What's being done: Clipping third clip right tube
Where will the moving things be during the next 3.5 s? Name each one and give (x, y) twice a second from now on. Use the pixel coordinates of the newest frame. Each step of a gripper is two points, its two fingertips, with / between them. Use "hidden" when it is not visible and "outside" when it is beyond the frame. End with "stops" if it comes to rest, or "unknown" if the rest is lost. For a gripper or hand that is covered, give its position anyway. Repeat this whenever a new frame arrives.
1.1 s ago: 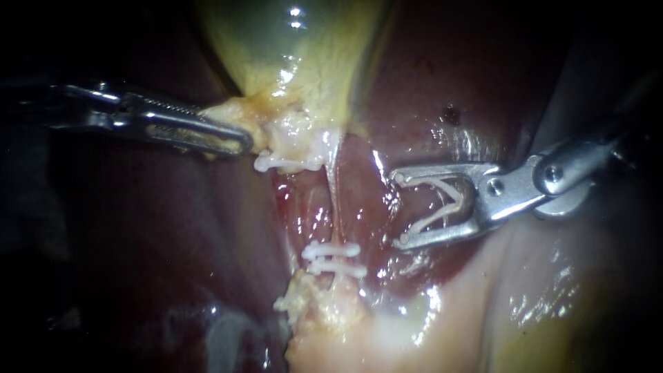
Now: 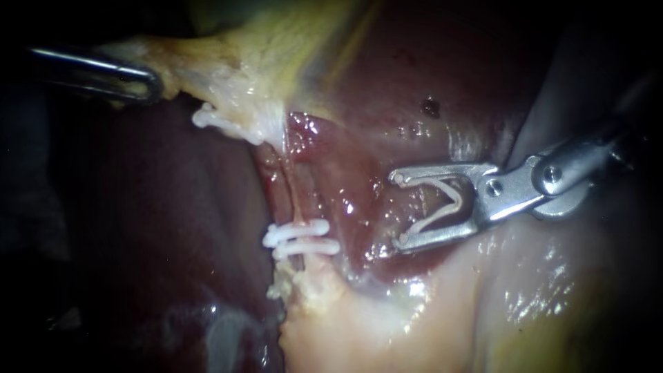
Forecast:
white V-shaped surgical clip: (431, 207) (411, 199) (354, 180) (330, 181) (306, 183) (290, 185) (286, 191) (282, 196)
left gripper: (162, 89)/(157, 80) (160, 94)/(156, 85) (166, 103)/(162, 93) (168, 106)/(164, 96) (170, 109)/(166, 100) stops
right gripper: (391, 176)/(395, 247) (374, 167)/(370, 240) (323, 154)/(314, 211) (298, 157)/(290, 213) (273, 159)/(265, 214) (255, 164)/(248, 216) (248, 173)/(243, 218) (240, 182)/(237, 221)

